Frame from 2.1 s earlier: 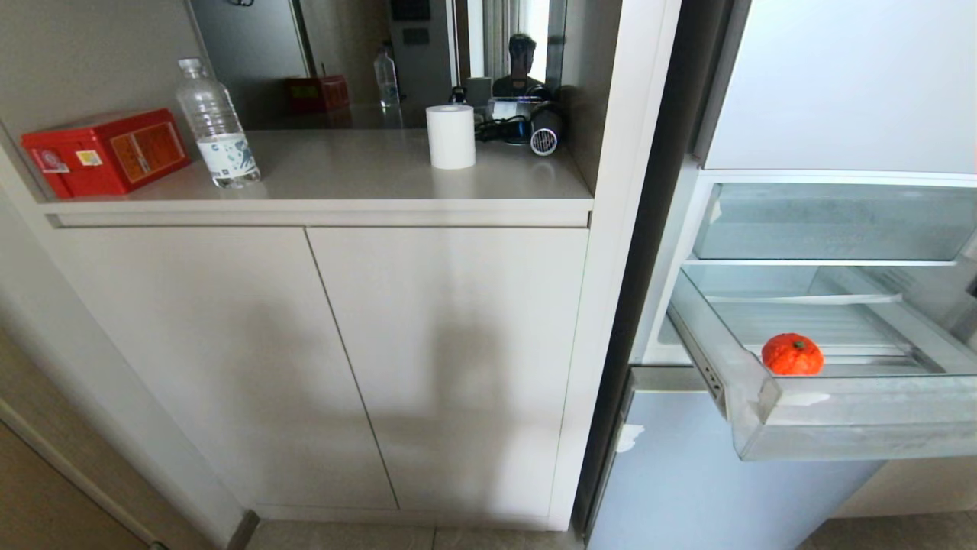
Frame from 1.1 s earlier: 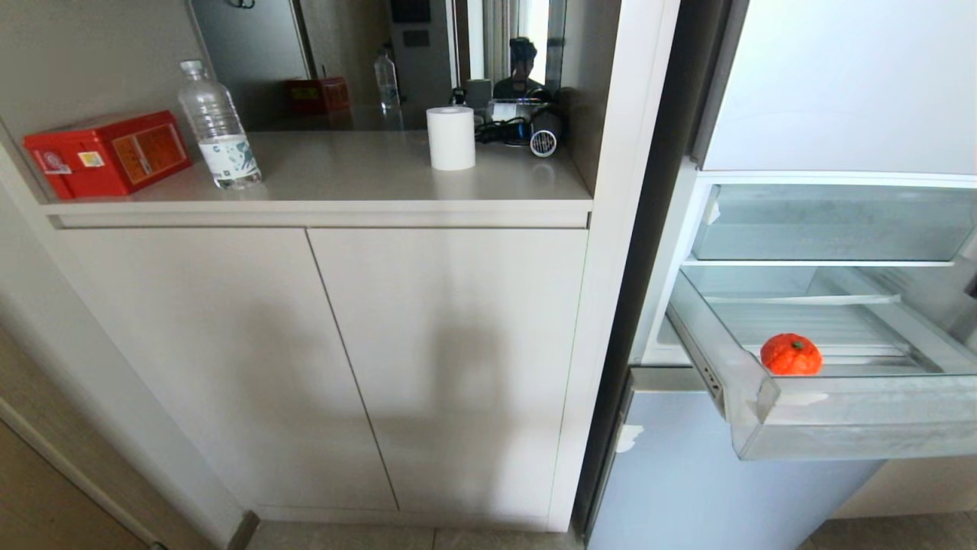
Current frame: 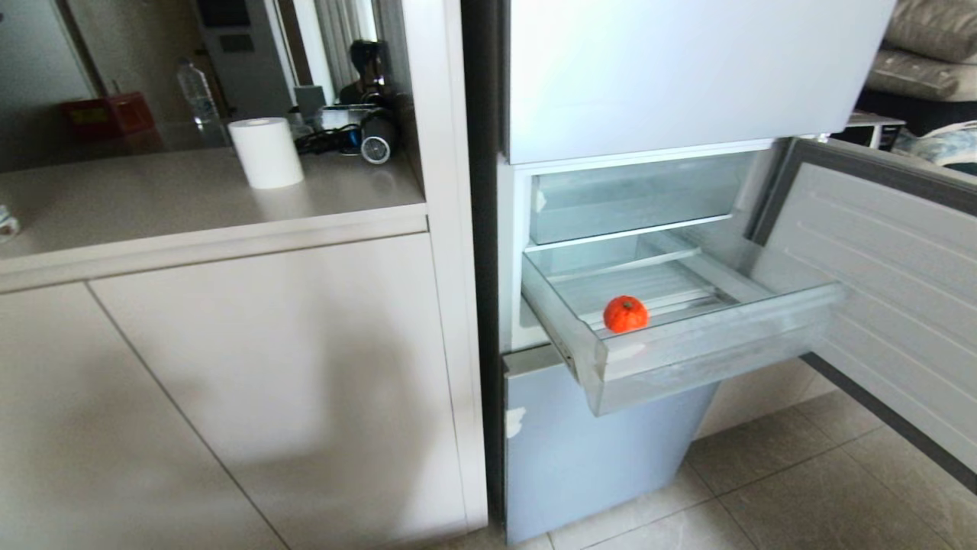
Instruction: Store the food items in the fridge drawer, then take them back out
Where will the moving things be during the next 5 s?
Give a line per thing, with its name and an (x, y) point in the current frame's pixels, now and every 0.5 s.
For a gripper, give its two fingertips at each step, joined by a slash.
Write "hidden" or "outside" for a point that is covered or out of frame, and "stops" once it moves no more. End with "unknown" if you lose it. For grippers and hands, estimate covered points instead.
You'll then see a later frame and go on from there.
red pomegranate: hidden hidden (960, 350) (923, 335) (907, 328) stops
clear plastic fridge drawer: (672, 316) (533, 312) (397, 319) (333, 329) (321, 332) stops
small orange pumpkin: (626, 315) (508, 310) (388, 321) (329, 333) (318, 336) stops
black robot gripper: outside outside outside outside outside outside outside (952, 381)/(959, 324) (932, 372)/(934, 311) (916, 361)/(915, 301) (901, 353)/(897, 302)

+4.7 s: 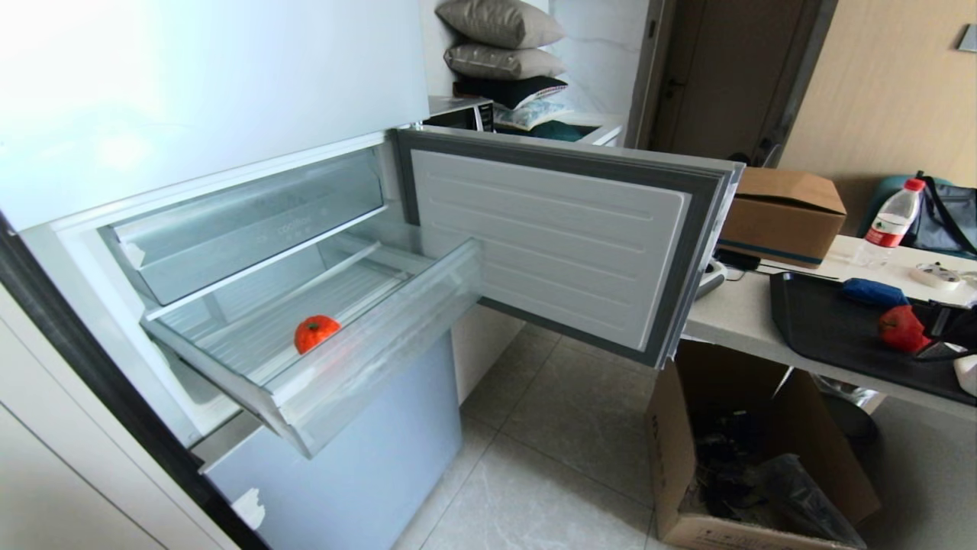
red pomegranate: (907, 328) (911, 330) (910, 330) (899, 326) (898, 329) (899, 328) (898, 324) (887, 330) (895, 390) (930, 493) (951, 545)
black robot gripper: (911, 357)/(908, 298) (896, 350)/(891, 304) (889, 350)/(883, 306) (871, 339)/(866, 311) (866, 338)/(860, 315) (865, 336)/(859, 314) (864, 331)/(858, 312) (848, 335)/(847, 317) (838, 384)/(846, 366) (853, 467)/(870, 449) outside

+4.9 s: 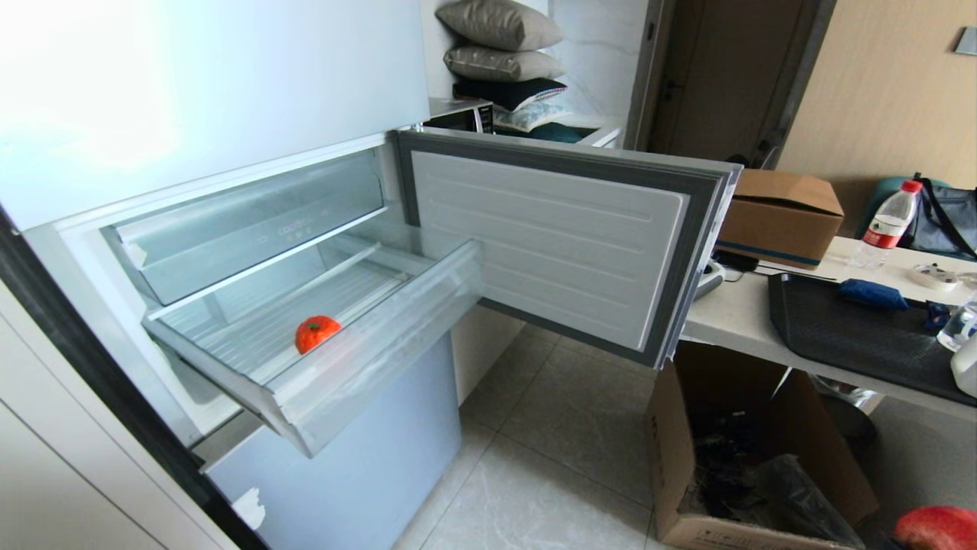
clear plastic fridge drawer: (321, 332) (321, 332) (321, 332) (321, 332) (402, 318) (533, 310) (678, 325) (787, 344) (813, 353) stops
small orange pumpkin: (318, 336) (318, 336) (318, 336) (318, 336) (393, 321) (508, 311) (631, 322) (726, 339) (755, 346) (763, 348) (763, 348)

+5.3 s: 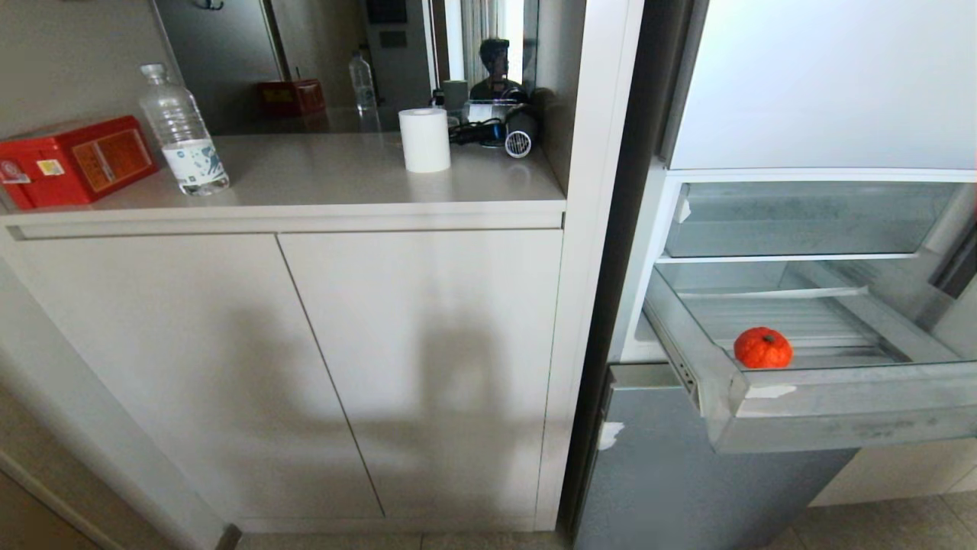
red pomegranate: hidden hidden hidden hidden hidden hidden hidden hidden (933, 353) (853, 303) (799, 287)
black robot gripper: outside outside outside outside outside outside outside (953, 517)/(972, 511) (873, 359)/(919, 353) (799, 293)/(844, 288) (756, 279)/(797, 274)

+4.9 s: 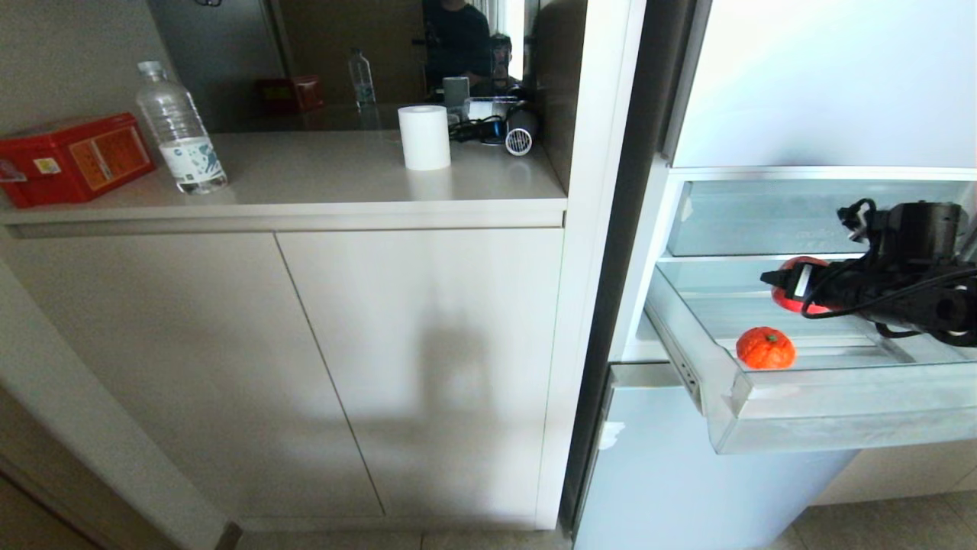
red pomegranate: (804, 286) (784, 291) (784, 296) (813, 302) (813, 327) (832, 315) (870, 319) (870, 319) (863, 315) (838, 296) (805, 276)
clear plastic fridge drawer: (820, 356) (820, 356) (820, 356) (820, 356) (820, 356) (820, 356) (820, 356) (820, 356) (813, 346) (799, 327) (779, 305)
small orange pumpkin: (763, 348) (763, 348) (763, 348) (763, 348) (763, 348) (763, 348) (763, 348) (763, 348) (754, 339) (731, 314) (705, 286)
black robot gripper: (760, 277)/(801, 272) (743, 284)/(783, 279) (746, 290)/(788, 284) (776, 292)/(826, 286) (790, 294)/(846, 288) (809, 289)/(861, 284) (867, 312)/(919, 307) (900, 415)/(929, 412) (852, 401)/(876, 398) (796, 366)/(817, 363) (743, 331)/(762, 328)

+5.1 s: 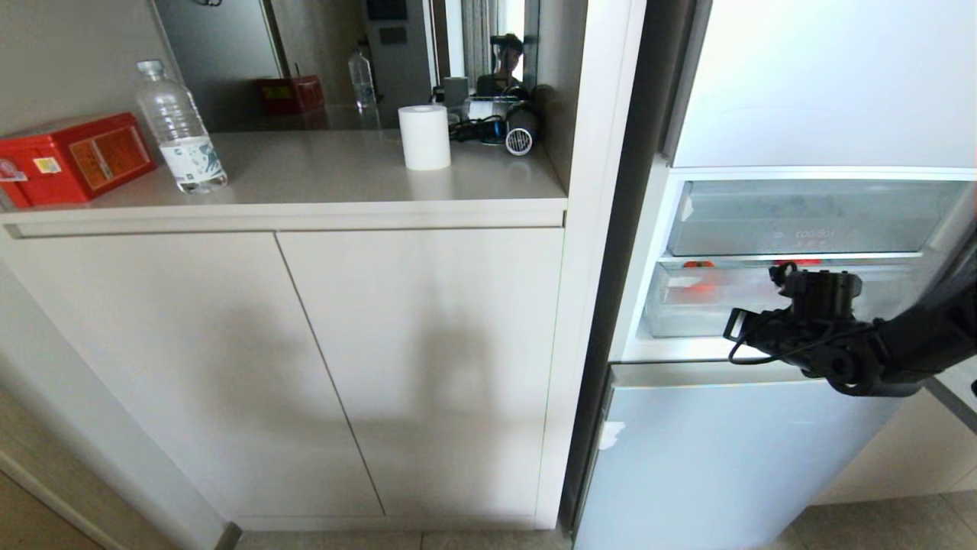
clear plastic fridge drawer: (774, 299) (774, 299) (774, 298) (774, 298) (770, 297) (715, 286) (574, 269) (475, 268) (443, 272) (426, 273) (426, 273)
small orange pumpkin: (698, 278) (696, 278) (695, 278) (695, 278) (691, 278) (643, 272) (521, 265) (433, 267) (402, 270) (386, 272) (386, 272)
black robot gripper: (730, 322)/(748, 319) (781, 347)/(800, 345) (833, 372)/(852, 371) outside outside outside outside outside outside outside outside

